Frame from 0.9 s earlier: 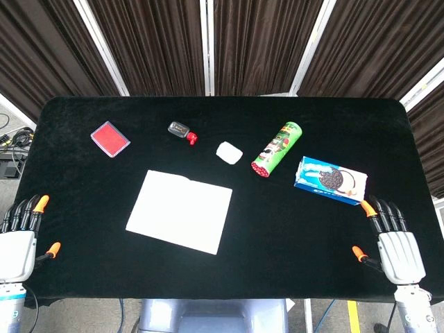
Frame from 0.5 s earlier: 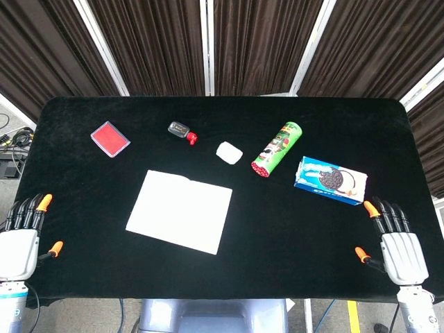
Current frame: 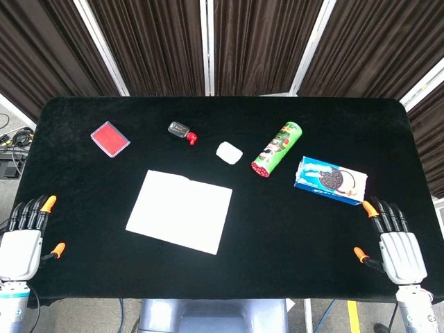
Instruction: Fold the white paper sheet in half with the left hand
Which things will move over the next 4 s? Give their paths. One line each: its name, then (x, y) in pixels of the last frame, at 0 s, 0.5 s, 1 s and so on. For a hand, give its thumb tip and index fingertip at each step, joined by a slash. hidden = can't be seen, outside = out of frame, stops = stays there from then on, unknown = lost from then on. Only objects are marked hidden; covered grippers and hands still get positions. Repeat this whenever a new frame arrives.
white paper sheet: (180, 211) (180, 211) (180, 211) (180, 211) (181, 211) (186, 207) (191, 205) (199, 209) (203, 213)
left hand: (63, 244)/(54, 197) (85, 241)/(87, 199) (119, 241)/(129, 202) (139, 238)/(152, 202) (145, 236)/(159, 202) (150, 233)/(165, 202) (158, 230)/(172, 197) (168, 229)/(183, 195) (162, 229)/(178, 193)

